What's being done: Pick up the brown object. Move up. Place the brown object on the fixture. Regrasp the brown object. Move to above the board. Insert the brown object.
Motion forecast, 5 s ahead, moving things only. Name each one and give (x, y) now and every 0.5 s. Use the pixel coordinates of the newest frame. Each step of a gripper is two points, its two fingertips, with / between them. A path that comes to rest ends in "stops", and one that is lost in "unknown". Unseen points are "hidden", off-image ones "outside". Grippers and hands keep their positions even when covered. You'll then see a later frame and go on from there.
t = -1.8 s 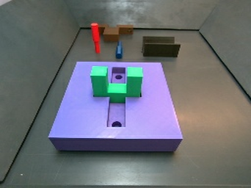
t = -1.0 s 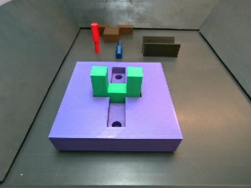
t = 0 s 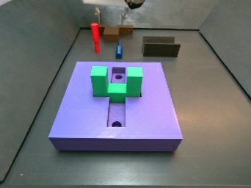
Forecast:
brown T-shaped block: (112, 32) (112, 32) (112, 32) (112, 32) (111, 32) (109, 33) (109, 32) (109, 23) (115, 16) (125, 10) (133, 2)
gripper: (121, 25)/(100, 23) (120, 32)/(100, 30) (121, 38)/(101, 35) (121, 39)/(101, 37) (114, 37)/(105, 37) (113, 38)/(104, 37) (112, 38)/(103, 37) (112, 28)/(103, 27) (118, 21)/(108, 21) (128, 12)/(118, 12) outside

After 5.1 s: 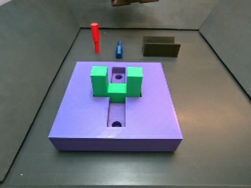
brown T-shaped block: (135, 0) (141, 6) (144, 13) (151, 18) (158, 27) (159, 34) (157, 40) stops
gripper: outside (144, 1)/(133, 2) (149, 8)/(137, 8) (157, 11)/(145, 12) (163, 21)/(151, 22) (169, 29)/(157, 30) (172, 32)/(151, 32) (177, 19)/(149, 18) (181, 6)/(151, 7) (184, 7)/(155, 7) (183, 5)/(155, 7)

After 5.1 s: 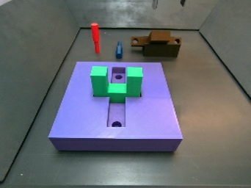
gripper: (182, 4)/(155, 6) (182, 0)/(155, 5) (184, 5)/(156, 10) (178, 19)/(151, 18) (173, 31)/(148, 27) (171, 35)/(147, 31) (169, 39)/(145, 37) (168, 39)/(144, 38) (167, 41)/(144, 40) (167, 41)/(144, 39) (161, 40)/(150, 40)

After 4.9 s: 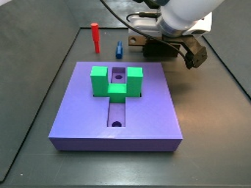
brown T-shaped block: (156, 40) (155, 38) (162, 24) (170, 11) (176, 0) hidden hidden hidden (130, 0) (130, 8) (129, 18)
gripper: (161, 40)/(151, 40) (161, 39)/(150, 38) (160, 39)/(149, 38) (164, 25)/(153, 24) outside outside outside outside outside outside outside

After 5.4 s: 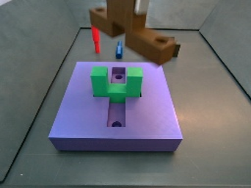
brown T-shaped block: (129, 26) (127, 39) (124, 51) (119, 57) (116, 59) (114, 64) (116, 71) (119, 78) (119, 81) (116, 82) (119, 87)
gripper: (133, 6)/(118, 0) (126, 30)/(119, 22) (121, 32)/(120, 24) (118, 42)/(119, 32) (115, 43)/(116, 34) (113, 46)/(115, 37) (114, 52)/(115, 42) (118, 60)/(119, 49) (121, 65)/(121, 54) (114, 64)/(115, 54) (119, 71)/(119, 60)

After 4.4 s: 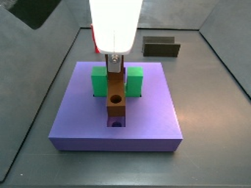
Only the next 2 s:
brown T-shaped block: (115, 81) (118, 86) (119, 91) (116, 94) (115, 97)
gripper: (114, 64)/(114, 54) (118, 69)/(118, 59) (117, 75)/(118, 64) (114, 77)/(115, 66) (114, 83)/(116, 72)

